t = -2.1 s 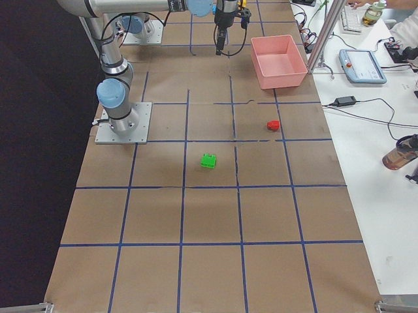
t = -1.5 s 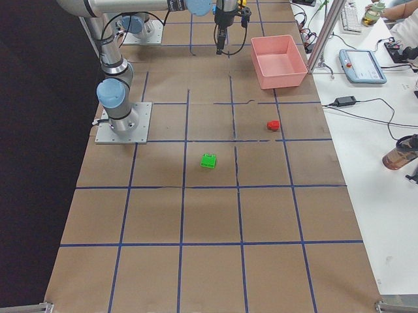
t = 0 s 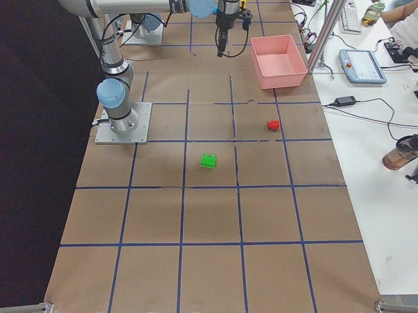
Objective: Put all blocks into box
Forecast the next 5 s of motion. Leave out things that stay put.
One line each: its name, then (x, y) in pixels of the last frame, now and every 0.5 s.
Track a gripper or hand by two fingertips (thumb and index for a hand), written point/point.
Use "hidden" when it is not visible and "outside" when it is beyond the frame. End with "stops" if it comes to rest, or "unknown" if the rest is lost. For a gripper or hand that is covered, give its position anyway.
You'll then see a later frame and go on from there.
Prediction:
green block: (208, 161) (208, 161) (208, 161) (208, 161) (208, 161) (208, 161) (208, 161) (208, 161) (209, 160) (218, 154) (227, 148)
blue block: (219, 10) (219, 10) (219, 10) (220, 9) (220, 8) (228, 4) (242, 3) (259, 12) (271, 29) (272, 41) (273, 54)
left gripper: (219, 57)/(221, 52) (223, 86)/(225, 81) (226, 115)/(229, 110) (222, 138)/(224, 132) (218, 160)/(219, 153) (214, 165)/(216, 158) (209, 166)/(211, 159) (208, 168)/(210, 159) (208, 167)/(211, 158) (217, 159)/(219, 152) (225, 152)/(227, 145)
right gripper: outside outside (219, 11)/(220, 7) (220, 10)/(220, 6) (221, 10)/(221, 5) (230, 7)/(230, 2) (244, 6)/(244, 1) (261, 17)/(262, 11) (273, 31)/(273, 25) (273, 26)/(272, 20) (274, 22)/(272, 15)

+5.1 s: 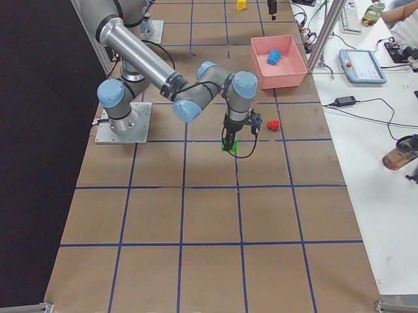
green block: (229, 146) (245, 113) (260, 79) (273, 56) (276, 61) (276, 68) hidden hidden hidden hidden hidden
yellow block: (241, 5) (241, 5) (241, 5) (241, 4) (242, 3) hidden hidden hidden hidden (260, 55) (260, 55)
left gripper: (228, 150)/(230, 143) (244, 116)/(245, 110) (260, 82)/(260, 77) (273, 59)/(273, 53) (278, 64)/(278, 58) (281, 58)/(280, 53) (279, 67)/(279, 62) (276, 91)/(278, 85) (272, 115)/(276, 109) (271, 128)/(276, 122) (274, 126)/(277, 120)
right gripper: (274, 20)/(272, 14) outside outside outside (242, 4)/(242, 1) outside outside outside outside (269, 29)/(263, 23) outside

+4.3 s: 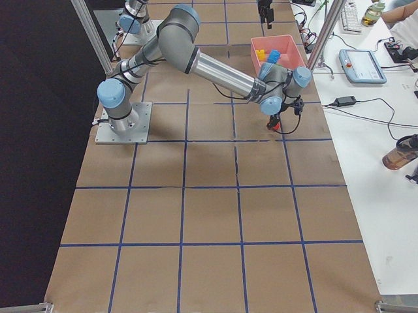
red block: (273, 125) (275, 123) (276, 121) (278, 119) (280, 91) (281, 60) (278, 54) (274, 52) (269, 56) (262, 62) (261, 63)
left gripper: (270, 128)/(275, 123) (273, 127)/(277, 121) (275, 125)/(278, 119) (278, 123)/(280, 118) (280, 94)/(281, 89) (281, 63)/(282, 57) (278, 58)/(279, 53) (275, 58)/(275, 52) (276, 60)/(275, 54) (279, 63)/(275, 56) (279, 67)/(274, 58)
person's hand: (379, 16)/(376, 16) (381, 18)/(377, 16) (383, 19)/(379, 16) (385, 21)/(381, 16) (394, 24)/(389, 26) (404, 28)/(398, 36) outside outside outside outside outside

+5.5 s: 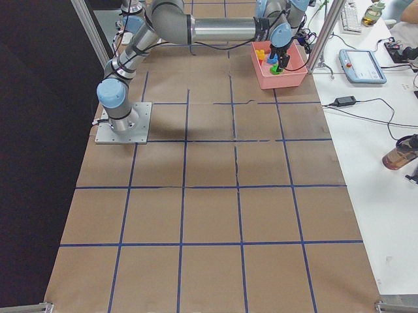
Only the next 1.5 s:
left gripper: (278, 71)/(272, 59) (274, 72)/(268, 58) (243, 58)/(241, 49) (230, 52)/(230, 45)

